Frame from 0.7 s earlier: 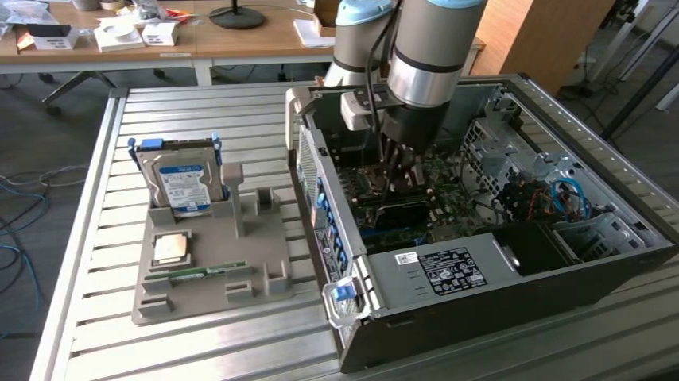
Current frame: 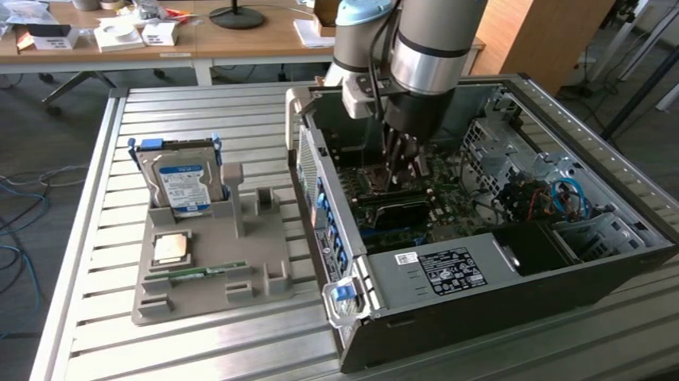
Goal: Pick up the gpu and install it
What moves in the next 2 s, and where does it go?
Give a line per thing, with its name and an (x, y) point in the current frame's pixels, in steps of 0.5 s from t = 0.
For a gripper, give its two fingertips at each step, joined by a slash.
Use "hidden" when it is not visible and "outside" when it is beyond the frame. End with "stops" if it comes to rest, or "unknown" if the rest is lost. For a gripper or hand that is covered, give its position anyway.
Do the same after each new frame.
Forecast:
gripper: (393, 185)/(393, 185) (395, 180)/(395, 180) (396, 175)/(396, 175) (397, 171)/(397, 171) (400, 171)/(400, 171)

